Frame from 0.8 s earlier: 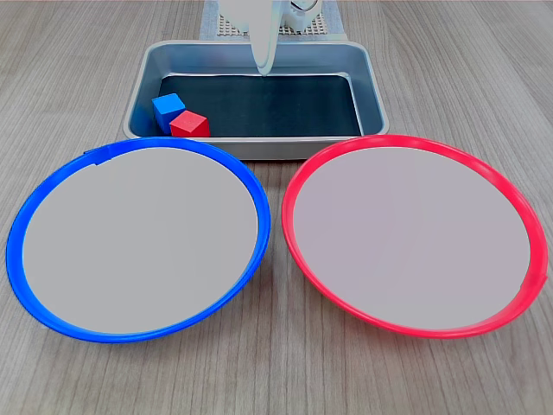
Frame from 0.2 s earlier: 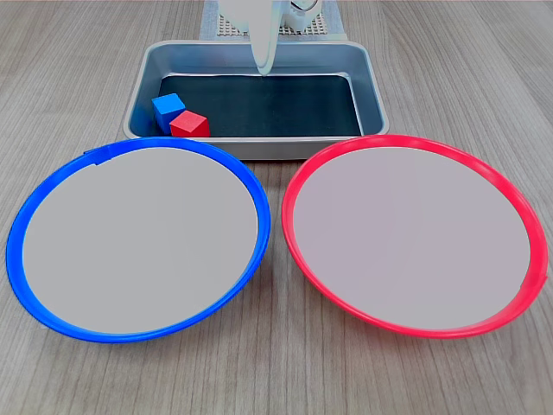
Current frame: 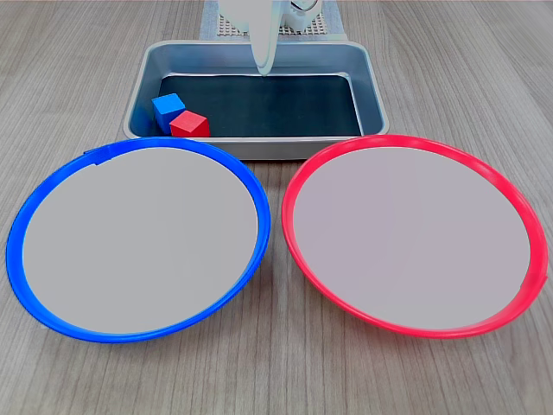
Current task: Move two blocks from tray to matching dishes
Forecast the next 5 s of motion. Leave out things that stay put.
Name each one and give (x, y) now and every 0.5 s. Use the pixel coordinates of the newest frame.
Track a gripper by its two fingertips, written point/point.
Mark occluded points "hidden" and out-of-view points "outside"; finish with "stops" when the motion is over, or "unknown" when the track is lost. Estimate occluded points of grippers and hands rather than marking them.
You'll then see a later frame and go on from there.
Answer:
red cube: (189, 128) (189, 128) (189, 128) (223, 117) (284, 126) (404, 272) (384, 261) stops
blue cube: (170, 113) (170, 113) (170, 113) (170, 113) (170, 113) (170, 113) (170, 113) (170, 113) (171, 111) (198, 100) (183, 169)
white robot gripper: (264, 73)/(267, 71) (265, 78)/(269, 74) (182, 86)/(201, 80) (214, 106)/(224, 92) (278, 136)/(275, 116) (461, 185)/(417, 167) (233, 55)/(237, 45) (183, 94)/(173, 76) (174, 114)/(158, 94) (204, 109)/(192, 88) (198, 123)/(193, 102)

